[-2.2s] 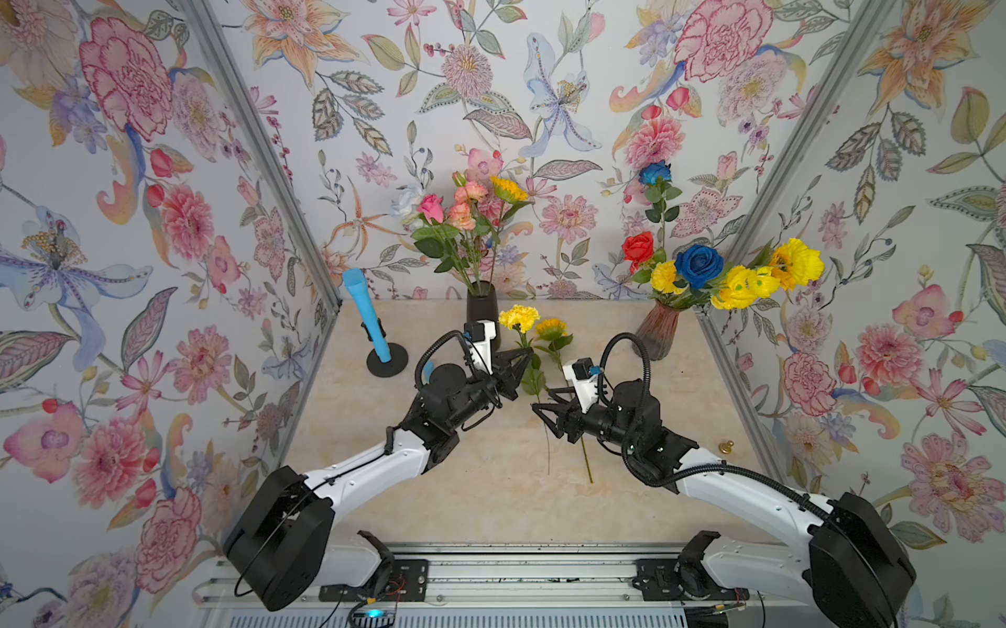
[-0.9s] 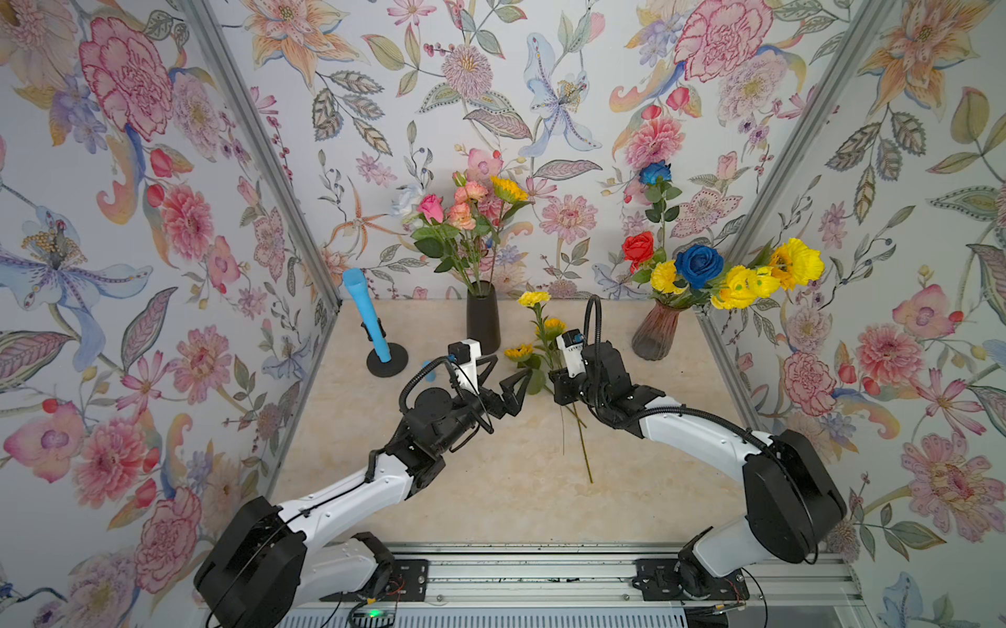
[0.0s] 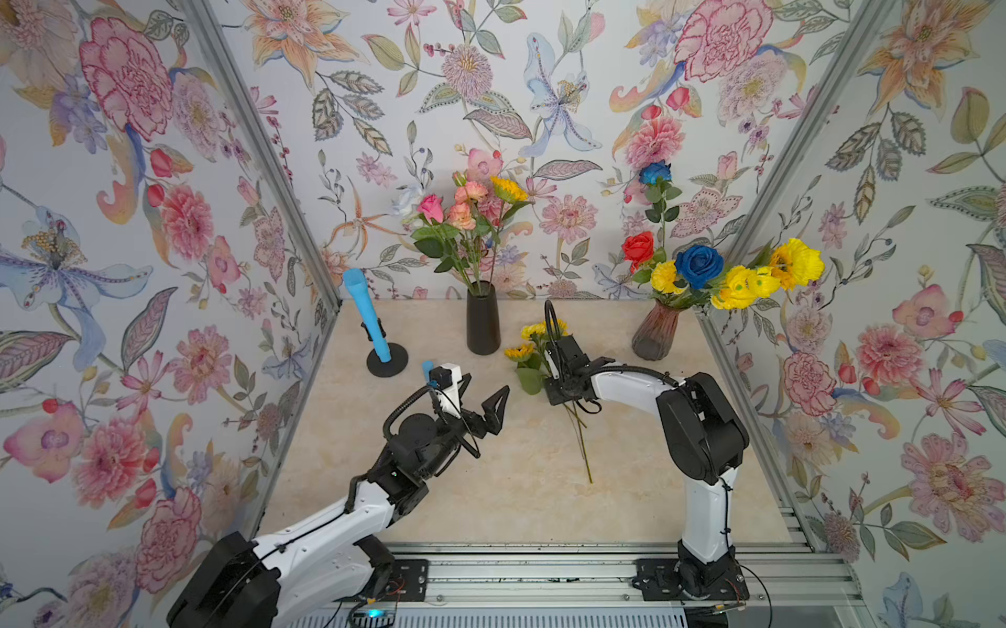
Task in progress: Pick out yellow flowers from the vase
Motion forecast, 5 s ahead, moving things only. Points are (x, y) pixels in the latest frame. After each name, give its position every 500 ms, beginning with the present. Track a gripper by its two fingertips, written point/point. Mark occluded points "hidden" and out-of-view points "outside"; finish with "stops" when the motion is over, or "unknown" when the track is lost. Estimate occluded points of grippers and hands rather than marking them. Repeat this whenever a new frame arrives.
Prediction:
yellow sunflower with leafy stem: (498, 239) (498, 239) (498, 239) (498, 239) (498, 239) (498, 239) (499, 239) (500, 240) (506, 219) (511, 197) (512, 194)
robot's left gripper: (473, 377)/(509, 389) (466, 373)/(504, 386) (491, 296)/(532, 315) (492, 245)/(526, 263) (496, 244)/(524, 259) (485, 247)/(510, 257) (491, 247)/(507, 253) (499, 251)/(500, 251) (497, 249)/(498, 249) (512, 217)/(513, 218) (515, 206)/(516, 207)
robot's right gripper: (556, 390)/(558, 389) (544, 386)/(567, 379) (564, 365)/(600, 363) (574, 363)/(607, 365) (570, 363)/(602, 365) (568, 362)/(600, 365) (568, 364)/(600, 367) (568, 363)/(599, 365) (567, 363)/(598, 365) (561, 368)/(591, 368) (553, 368)/(584, 360)

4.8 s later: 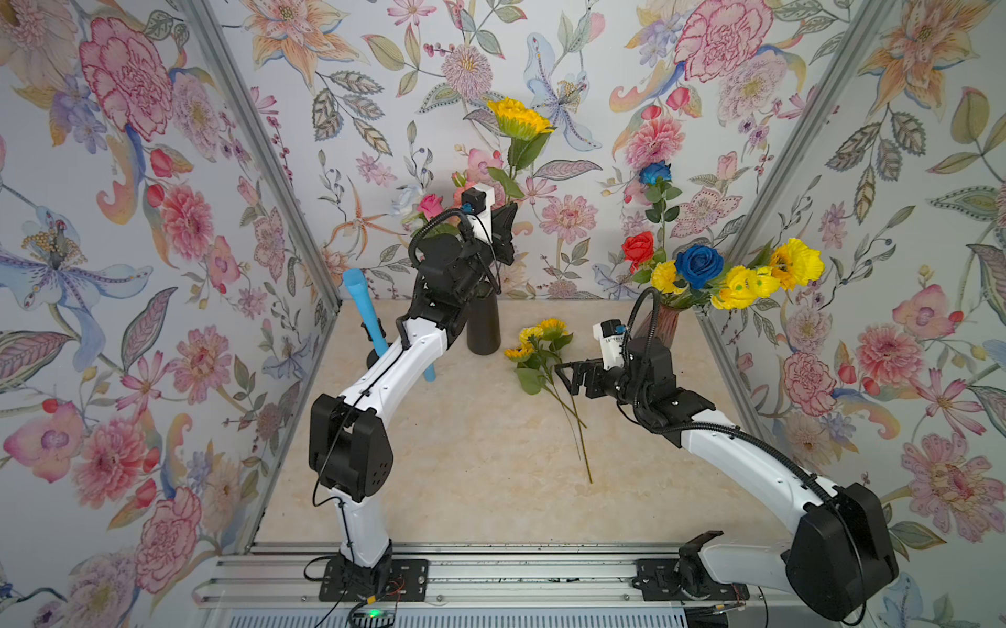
yellow sunflower with leafy stem: (511, 184) (514, 210) (522, 308) (512, 327) (508, 338) (510, 341) (536, 330) (546, 356) (550, 368) stops
robot's left gripper: (516, 205)/(517, 205) (518, 232)/(519, 233) (530, 318)/(531, 318) (522, 333)/(523, 333) (518, 344)/(518, 344) (509, 348)/(526, 347) (490, 348)/(521, 354) (479, 375)/(512, 383) (477, 378)/(511, 388) (475, 379)/(510, 389) (468, 383)/(503, 394)
robot's right gripper: (556, 368)/(586, 363) (556, 371)/(587, 360) (537, 381)/(566, 364) (527, 389)/(547, 375) (522, 395)/(533, 387) (522, 394)/(523, 393) (550, 374)/(551, 373) (557, 392)/(558, 392) (557, 398)/(559, 398) (546, 401)/(565, 396) (545, 388)/(581, 380)

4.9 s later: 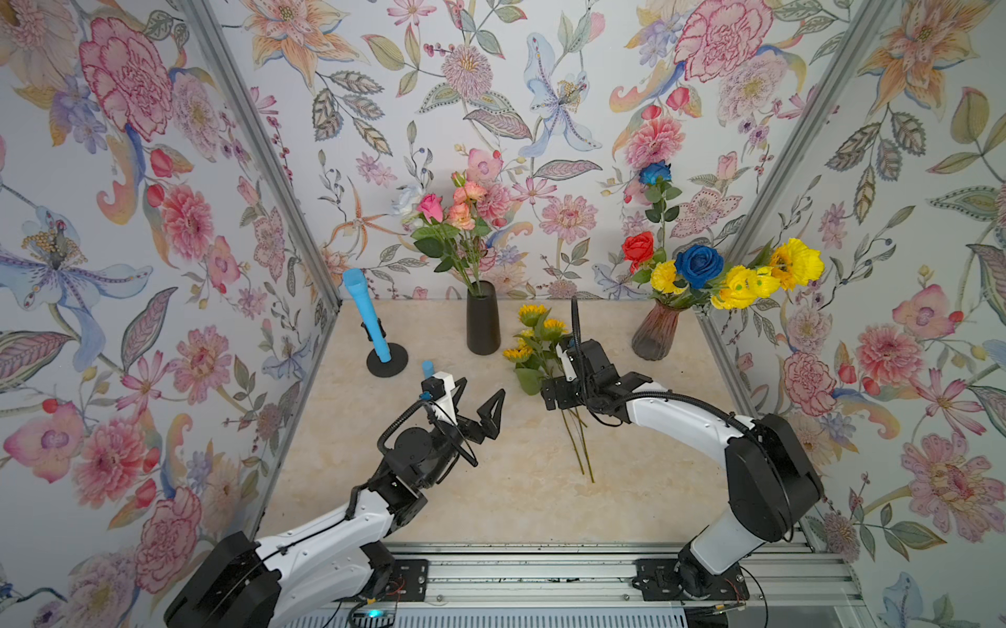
yellow multi-bloom poppy stem: (745, 286) (745, 286) (745, 286) (745, 286) (745, 286) (744, 283) (745, 284) (749, 280) (758, 273) (783, 258) (826, 244)
robot's left gripper: (469, 381)/(504, 392) (471, 384)/(506, 396) (473, 385)/(508, 399) (487, 382)/(521, 397) (512, 366)/(544, 387) (514, 361)/(546, 384) (520, 355)/(552, 380) (521, 357)/(554, 382) (524, 356)/(556, 381) (527, 355)/(559, 382) (536, 358)/(567, 389)
robot's right gripper: (542, 391)/(577, 383) (629, 369)/(669, 378) (673, 358)/(710, 374) (680, 341)/(710, 354) (694, 321)/(718, 330) (696, 298)/(720, 305) (710, 287)/(730, 292) (720, 281)/(725, 282) (732, 273)/(733, 274) (755, 259)/(757, 260) (798, 244)/(800, 244)

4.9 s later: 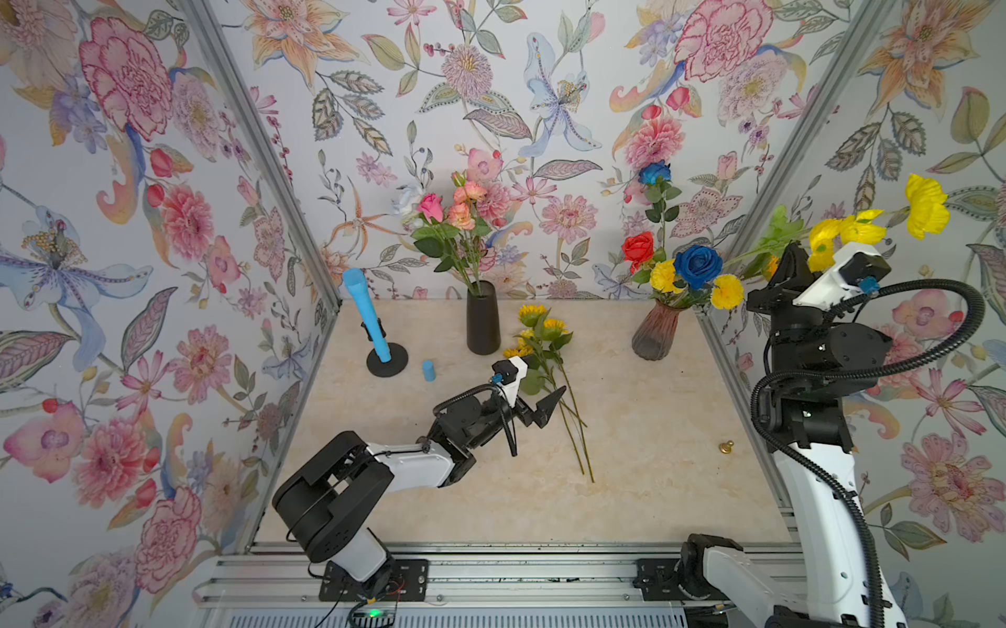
yellow multi-bloom poppy stem: (819, 245) (869, 242) (875, 253) (876, 265) (828, 284) (766, 299) (697, 306) (673, 318) (662, 311) (591, 273) (553, 282)
robot's left gripper: (535, 359)/(566, 389) (549, 366)/(579, 402) (559, 376)/(589, 416) (559, 379)/(589, 419) (570, 383)/(598, 426) (603, 358)/(631, 403) (624, 346)/(646, 378) (627, 358)/(633, 365) (624, 361)/(626, 363) (570, 325)/(572, 326) (561, 319)/(562, 319)
robot's right gripper: (792, 245)/(794, 246) (842, 239)/(845, 239) (885, 258)/(888, 259) (861, 265)/(864, 266) (820, 291)/(823, 292) (751, 308)/(753, 308) (675, 315)/(677, 315) (658, 314)/(660, 313) (640, 316)/(670, 309) (643, 323)/(699, 313) (642, 332)/(697, 321)

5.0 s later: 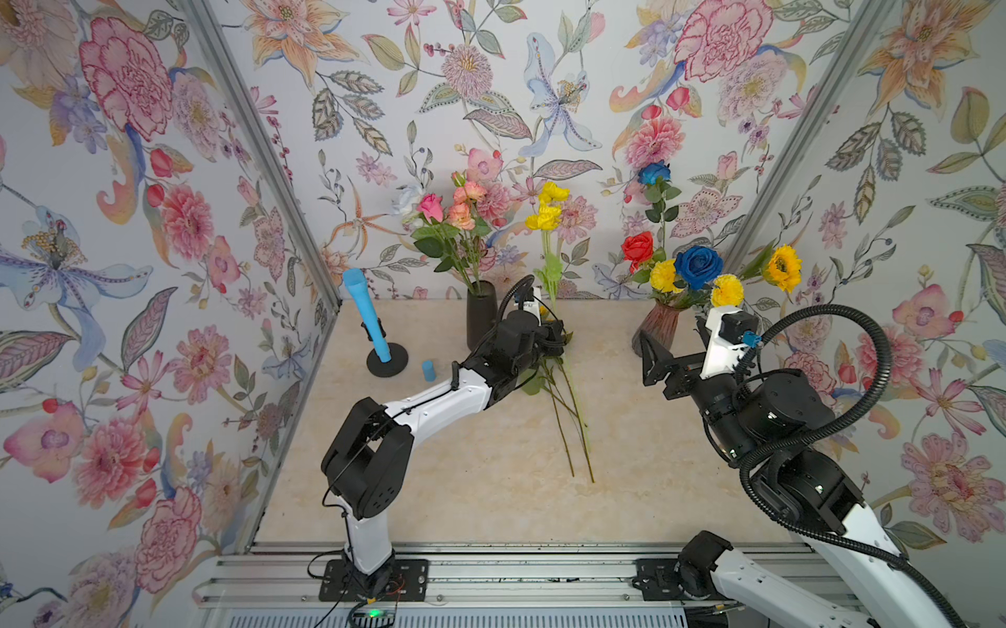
yellow multi-bloom poppy stem: (552, 284) (550, 353) stops
robot's left gripper: (560, 324)/(562, 323) (549, 367)/(551, 367) (539, 367)/(549, 363) (534, 356)/(565, 350) (509, 357)/(540, 368) (499, 364)/(531, 377) (501, 365)/(534, 380) (510, 358)/(542, 376) (512, 357)/(543, 376) (516, 360)/(547, 380) (520, 362)/(550, 383)
robot's right gripper: (642, 332)/(697, 322) (648, 328)/(703, 321) (657, 326)/(711, 326) (706, 322)/(763, 336) (723, 346)/(764, 372) (694, 327)/(726, 344) (678, 314)/(708, 323) (689, 303)/(716, 310) (691, 298)/(712, 303) (700, 294)/(706, 295) (705, 289)/(708, 290)

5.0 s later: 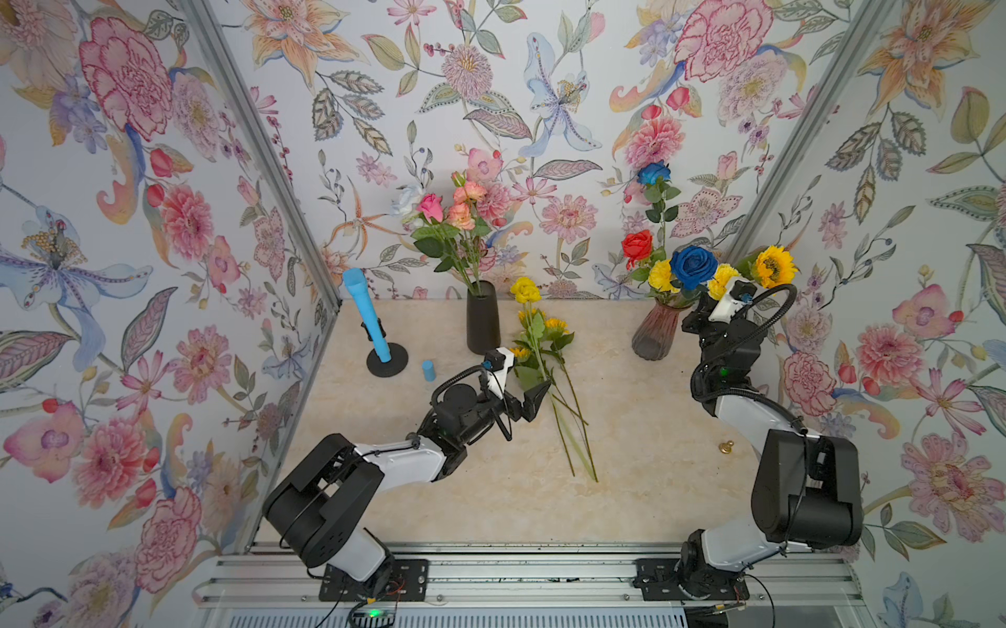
yellow carnation: (704, 297) (723, 290) (749, 298) (763, 316) (730, 333) (653, 357) (599, 370) (584, 373) (583, 375) (555, 362) (534, 353)
robot's left gripper: (520, 362)/(550, 383) (530, 367)/(560, 391) (536, 366)/(567, 395) (539, 369)/(572, 399) (547, 371)/(579, 403) (565, 379)/(593, 416) (575, 386)/(595, 414) (580, 389)/(593, 405) (586, 394)/(587, 394) (553, 374)/(554, 374) (526, 368)/(527, 368)
robot's right gripper: (705, 289)/(708, 290) (727, 279)/(730, 279) (752, 278)/(755, 279) (770, 301)/(773, 301) (742, 313)/(744, 314) (652, 347)/(654, 347) (590, 363)/(592, 362) (584, 364)/(585, 363) (579, 369)/(590, 363) (590, 367)/(630, 356) (628, 366)/(671, 368)

